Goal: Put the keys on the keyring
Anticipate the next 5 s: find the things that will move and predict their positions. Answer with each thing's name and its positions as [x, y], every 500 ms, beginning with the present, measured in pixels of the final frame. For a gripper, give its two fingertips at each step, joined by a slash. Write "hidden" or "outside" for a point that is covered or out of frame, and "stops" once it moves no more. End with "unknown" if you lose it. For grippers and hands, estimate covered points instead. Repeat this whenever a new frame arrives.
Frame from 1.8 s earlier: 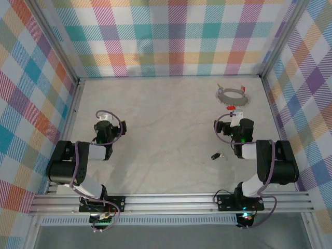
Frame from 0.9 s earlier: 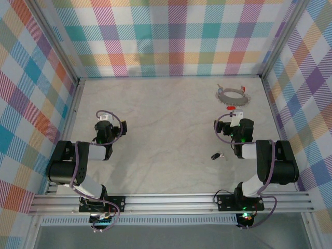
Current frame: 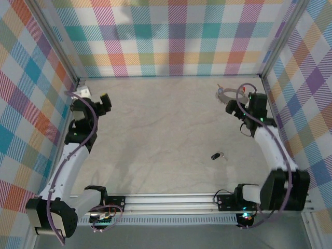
large metal keyring with tagged keys: [232, 97] [232, 97] [232, 97] [232, 97] [228, 105] [226, 113] [223, 121] [223, 121] [222, 121] [220, 122] [219, 123]
robot's left gripper: [82, 102]/[103, 96] [103, 113]/[121, 108] [102, 125]/[120, 120] [100, 126]/[118, 121] [101, 127]/[119, 122] [101, 127]/[119, 121] [104, 128]/[122, 122] [109, 128]/[126, 121] stops
robot's right gripper: [231, 106]/[248, 113] [233, 100]/[241, 104] [230, 101]/[237, 105] [224, 102]/[231, 107] [216, 114]/[224, 119] [209, 130]/[218, 134] [218, 120]/[223, 124] [221, 120]/[223, 123] [211, 128]/[216, 134] [199, 128]/[205, 133] [208, 118]/[213, 121]

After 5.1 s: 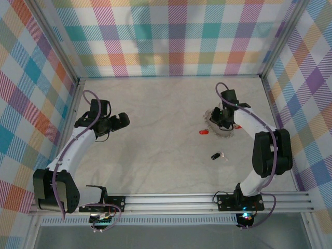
large metal keyring with tagged keys: [219, 123] [219, 123] [219, 123] [219, 123] [219, 123] [219, 123] [218, 123] [197, 125] [176, 138] [165, 148] [165, 149]
robot's left gripper: [109, 128]/[126, 121] [109, 127]/[126, 120] [109, 127]/[126, 120] [110, 127]/[126, 120] [110, 127]/[127, 120] [110, 127]/[127, 120] [110, 127]/[127, 120] [114, 116]/[130, 112] [136, 123]/[146, 129] [150, 137]/[151, 143] [157, 135]/[158, 140]
robot's right gripper: [212, 121]/[214, 122] [214, 130]/[217, 131] [212, 130]/[216, 131] [212, 130]/[214, 131] [211, 131]/[215, 132] [215, 131]/[217, 131] [215, 129]/[215, 129] [196, 124]/[196, 124] [179, 130]/[179, 130] [173, 139]/[173, 139] [166, 139]/[166, 139]

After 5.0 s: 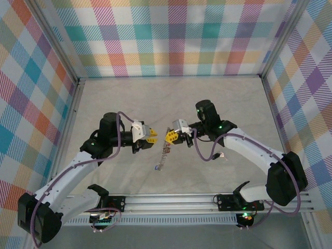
large metal keyring with tagged keys: [165, 149] [164, 146] [163, 145] [162, 145] [162, 145] [162, 145] [160, 146] [158, 145] stops
robot's right gripper: [166, 140]/[166, 139] [162, 137]/[162, 137] [162, 136]/[162, 136] [163, 140]/[162, 136] [165, 141]/[165, 137] [163, 141]/[163, 138] [160, 138]/[160, 138] stops

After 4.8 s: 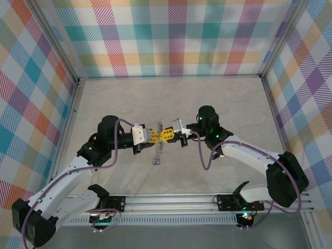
large metal keyring with tagged keys: [158, 143] [157, 143] [156, 143] [157, 143] [158, 145] [158, 145] [155, 146] [153, 144] [153, 142] [152, 140] [151, 138]
robot's left gripper: [158, 136]/[159, 139] [157, 136]/[157, 137] [154, 136]/[154, 137] [155, 137]/[155, 137] [155, 138]/[155, 138] [155, 138]/[155, 138] [152, 134]/[153, 141] [153, 134]/[154, 141] [150, 130]/[151, 135] stops
robot's right gripper: [160, 138]/[160, 137] [159, 136]/[159, 136] [162, 141]/[162, 135] [160, 140]/[160, 136] [159, 139]/[159, 135] [158, 140]/[158, 137] [157, 139]/[157, 138] [157, 136]/[157, 136] [156, 134]/[156, 134] [156, 133]/[156, 132] [154, 132]/[154, 132]

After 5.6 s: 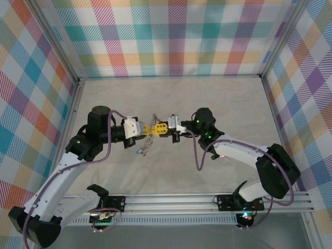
large metal keyring with tagged keys: [149, 135] [148, 137] [147, 140] [146, 145] [146, 147] [147, 147] [148, 147] [149, 146] [149, 145] [148, 144] [148, 143]
robot's left gripper: [150, 131]/[150, 131] [147, 132]/[147, 132] [144, 133]/[144, 134] [142, 133]/[143, 137] [143, 132]/[144, 138] [143, 131]/[144, 139] [144, 134]/[145, 143] [147, 134]/[147, 140] [147, 135]/[148, 139] [146, 136]/[146, 136] [145, 135]/[145, 135]
robot's right gripper: [152, 131]/[152, 131] [151, 134]/[151, 132] [146, 134]/[146, 134] [146, 138]/[146, 138] [147, 139]/[147, 138] [148, 140]/[148, 140] [149, 139]/[149, 139] [150, 139]/[150, 139] [150, 140]/[149, 139] [148, 137]/[148, 137] [148, 136]/[148, 136]

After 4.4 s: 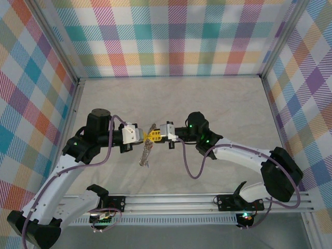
large metal keyring with tagged keys: [148, 145] [148, 143] [151, 140] [156, 138] [157, 137] [156, 140] [154, 143] [153, 141] [153, 140] [152, 142] [152, 144]
robot's left gripper: [147, 136]/[147, 136] [145, 135]/[145, 135] [145, 132]/[145, 132] [142, 125]/[144, 130] [144, 126]/[146, 133] [147, 129]/[149, 135] [149, 131]/[150, 135] [150, 132]/[151, 136] [150, 132]/[150, 132] [149, 137]/[149, 137] [149, 138]/[149, 138]
robot's right gripper: [148, 138]/[148, 137] [148, 137]/[148, 136] [148, 132]/[148, 132] [152, 133]/[152, 133] [156, 133]/[156, 133] [153, 135]/[153, 135] [153, 134]/[153, 134] [152, 134]/[152, 134] [150, 132]/[150, 132] [152, 138]/[152, 134] [154, 137]/[153, 133]

